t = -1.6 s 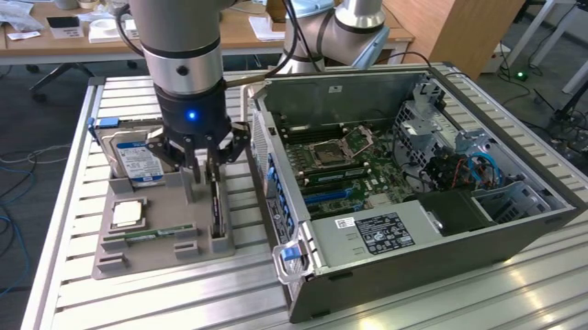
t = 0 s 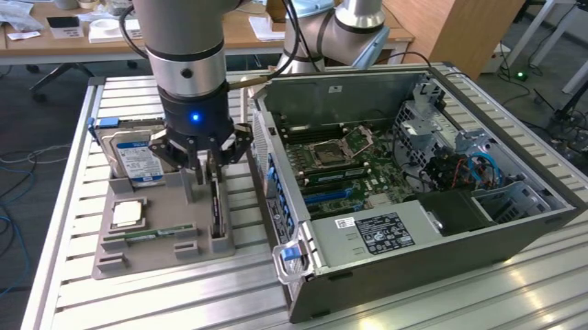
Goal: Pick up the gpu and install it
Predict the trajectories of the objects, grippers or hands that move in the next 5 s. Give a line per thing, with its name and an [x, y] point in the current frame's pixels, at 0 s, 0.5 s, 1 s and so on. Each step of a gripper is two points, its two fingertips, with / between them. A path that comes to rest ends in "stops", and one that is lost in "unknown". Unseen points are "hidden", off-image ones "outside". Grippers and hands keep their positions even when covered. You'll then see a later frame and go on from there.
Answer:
gripper: [165, 193]/[146, 197] [166, 194]/[147, 198] [167, 197]/[148, 201] [169, 197]/[151, 201] [171, 198]/[153, 202] [173, 201]/[155, 204] stops

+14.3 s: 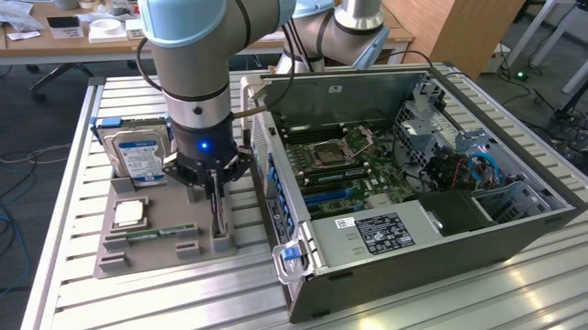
graphics card: [217, 198] [216, 193] [214, 188] [213, 182] [212, 175] [211, 168] [210, 161] [210, 153] [209, 147] [209, 141] [208, 136]
gripper: [170, 206]/[159, 209] [169, 202]/[158, 205] [167, 197]/[156, 200] [165, 192]/[154, 194] [163, 185]/[151, 188] [161, 179]/[149, 181] [159, 173]/[147, 175] [157, 167]/[144, 169] [155, 161]/[142, 163] [154, 155]/[140, 157] [152, 150]/[138, 152]

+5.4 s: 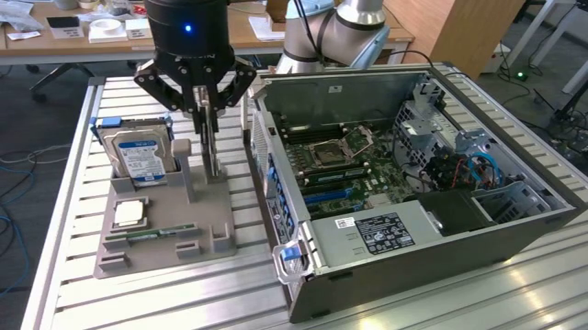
graphics card: [208, 131] [206, 125] [205, 118] [205, 113] [204, 113] [204, 112] [204, 111] [204, 111] [209, 110] [215, 110] [221, 109]
gripper: [150, 145]/[136, 148] [148, 139]/[134, 141] [147, 133]/[132, 135] [145, 127]/[129, 129] [144, 126]/[129, 128] [144, 126]/[129, 128] [144, 124]/[128, 127] [144, 124]/[128, 126] [146, 124]/[131, 126] [154, 122]/[138, 125] [160, 121]/[145, 123]

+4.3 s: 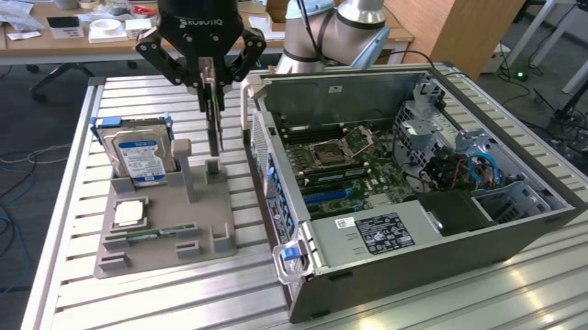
graphics card: [212, 110] [219, 109] [224, 109] [227, 109] [231, 109] [235, 108] [244, 108] [256, 107] [268, 106] [280, 105] [291, 104]
gripper: [151, 123]/[136, 125] [157, 122]/[142, 124] [163, 120]/[149, 123] [169, 119]/[155, 122] [170, 119]/[155, 122] [172, 119]/[158, 121] [184, 117]/[170, 119] [197, 114]/[183, 117] [209, 112]/[196, 114] [221, 110]/[208, 112] [232, 108]/[219, 110]

